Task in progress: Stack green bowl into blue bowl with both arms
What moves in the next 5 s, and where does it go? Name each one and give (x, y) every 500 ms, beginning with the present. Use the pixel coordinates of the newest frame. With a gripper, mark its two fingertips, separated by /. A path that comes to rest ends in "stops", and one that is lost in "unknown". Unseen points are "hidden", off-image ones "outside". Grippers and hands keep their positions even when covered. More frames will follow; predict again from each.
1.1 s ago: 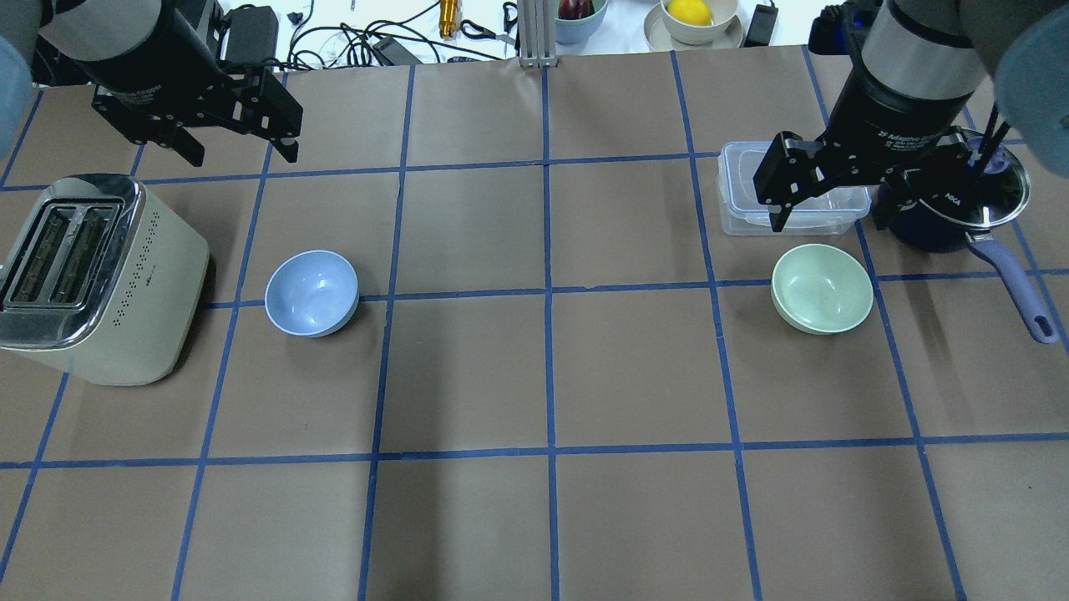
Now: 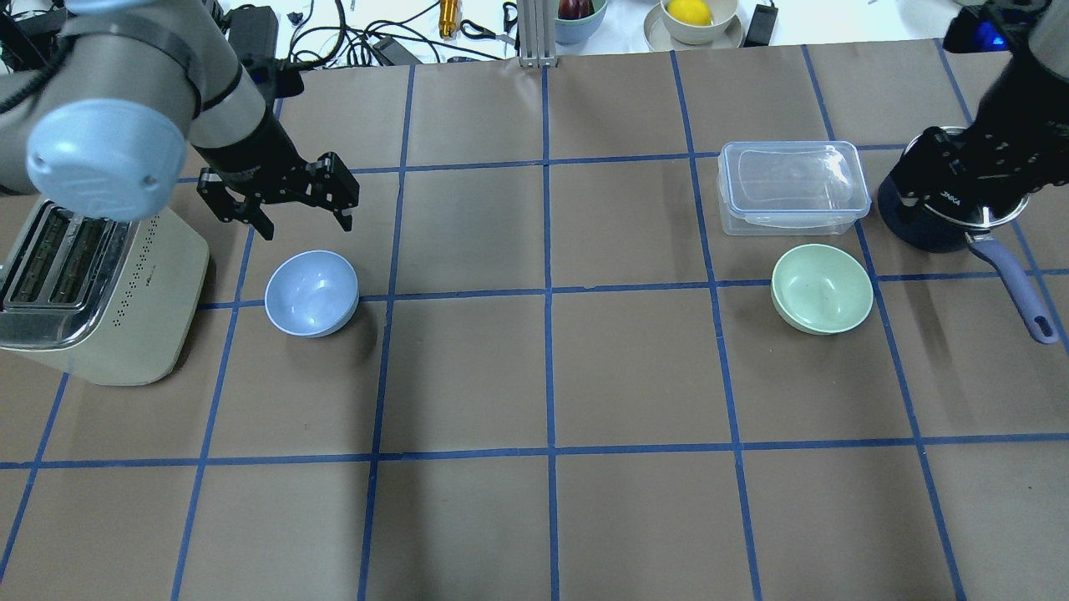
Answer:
blue bowl: (311, 294) (311, 294) (311, 294) (322, 304) (339, 292) hidden hidden hidden (546, 297) stops
green bowl: (822, 289) (822, 289) (822, 289) (822, 289) (822, 289) (826, 287) (848, 253) (843, 243) (776, 228) (657, 226) (612, 245)
robot's left gripper: (274, 234)/(346, 226) (314, 287)/(376, 280) (325, 316)/(379, 314) (360, 315)/(371, 315) (421, 282)/(425, 282) (532, 287)/(536, 286) (568, 296)/(572, 296) (569, 293)/(595, 291) (458, 229)/(524, 227) (314, 204)/(387, 201) (239, 203)/(320, 204)
robot's right gripper: (900, 216)/(986, 211) (906, 235)/(978, 237) (853, 275)/(915, 278) (834, 293)/(890, 296) (840, 307)/(864, 307) (861, 291)/(865, 291) (882, 260)/(886, 260) (873, 249)/(877, 249) (830, 232)/(834, 232) (703, 234)/(707, 234) (604, 276)/(608, 277)

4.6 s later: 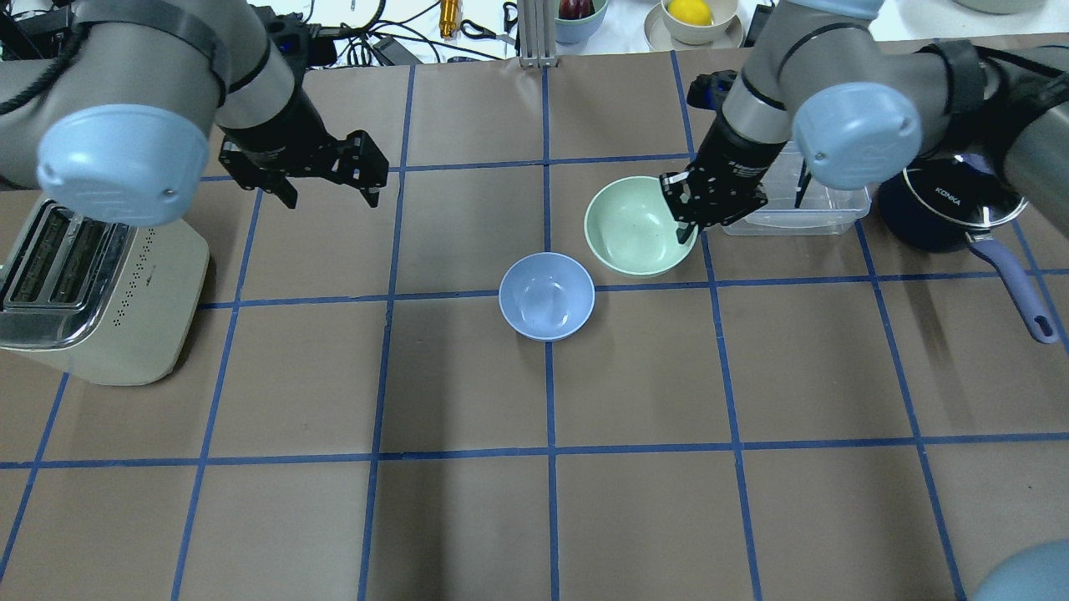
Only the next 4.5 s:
green bowl: (640, 225) (608, 249) (575, 272) (548, 292) stops
robot's left gripper: (298, 203)/(373, 201) (236, 202)/(317, 203) (233, 180)/(314, 178) (235, 174)/(316, 172) stops
robot's right gripper: (683, 239)/(688, 239) (600, 281)/(604, 282) (589, 299)/(594, 299) (581, 282)/(615, 284) (665, 206)/(735, 210) (786, 191)/(873, 191) (777, 196)/(869, 200) (761, 203)/(853, 204) stops

